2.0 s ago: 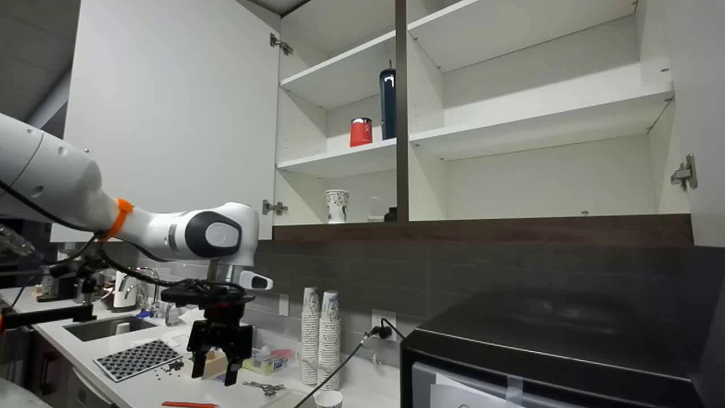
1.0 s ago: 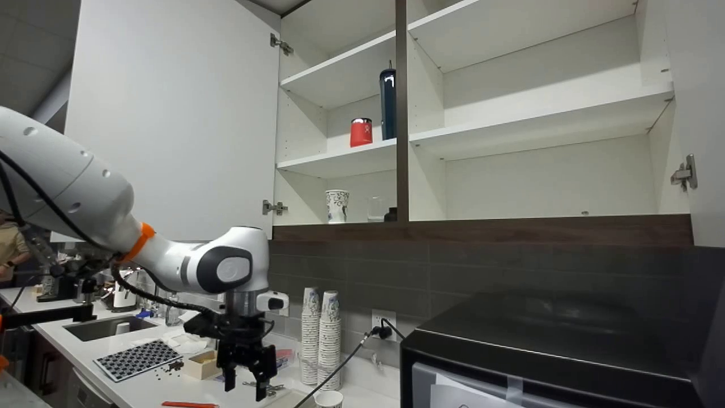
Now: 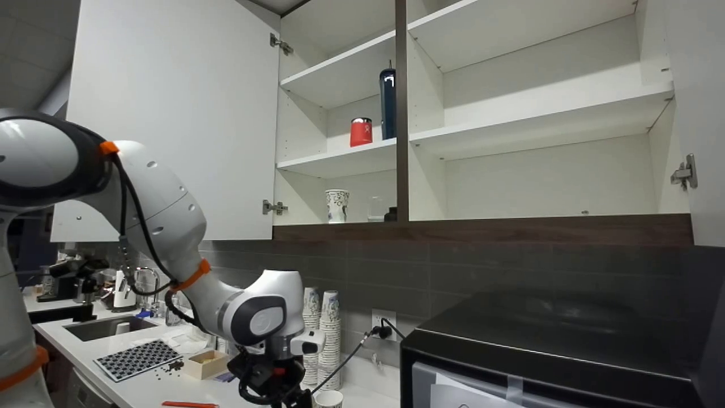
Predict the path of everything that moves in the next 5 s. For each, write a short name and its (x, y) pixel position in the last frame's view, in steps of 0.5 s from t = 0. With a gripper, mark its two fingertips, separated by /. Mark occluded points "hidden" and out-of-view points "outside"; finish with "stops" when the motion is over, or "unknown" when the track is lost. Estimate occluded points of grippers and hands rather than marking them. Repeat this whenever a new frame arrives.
gripper: outside outside outside outside outside outside outside outside outside (333, 389)/(315, 374) (333, 396)/(318, 380)

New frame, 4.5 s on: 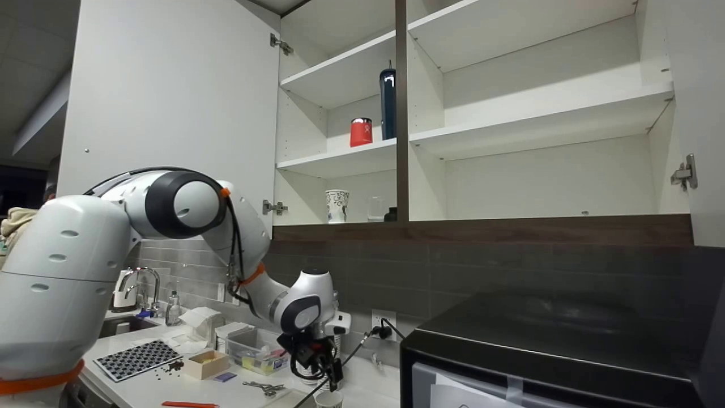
patterned paper cup: (328, 403) (328, 403) (328, 403) (330, 399) (331, 394) (328, 391) (309, 395) (305, 396) (305, 399) stops
gripper: (333, 389)/(315, 373) (334, 397)/(319, 381) outside/(333, 403) (340, 407)/(340, 406) (343, 395)/(343, 394) (334, 376)/(334, 375) (313, 382)/(312, 381) (311, 383)/(310, 382) (303, 389)/(302, 388) (304, 393)/(304, 392) (308, 395)/(307, 394)

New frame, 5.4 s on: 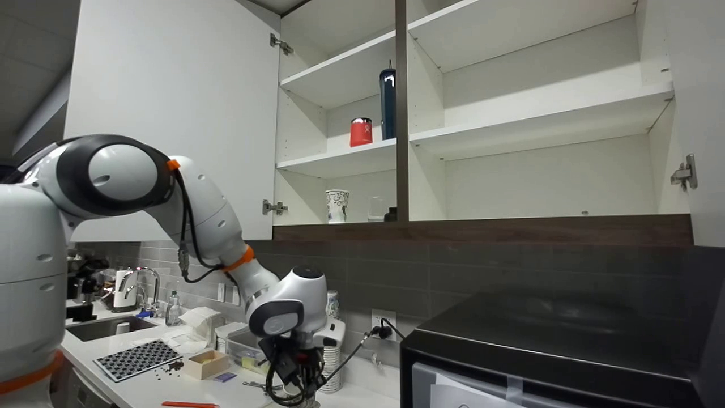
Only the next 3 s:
gripper: (308, 396)/(308, 395) (310, 396)/(309, 394) (314, 405)/(306, 395) (321, 401)/(304, 381) (324, 393)/(306, 373) (324, 381)/(306, 361) (314, 377)/(293, 360)

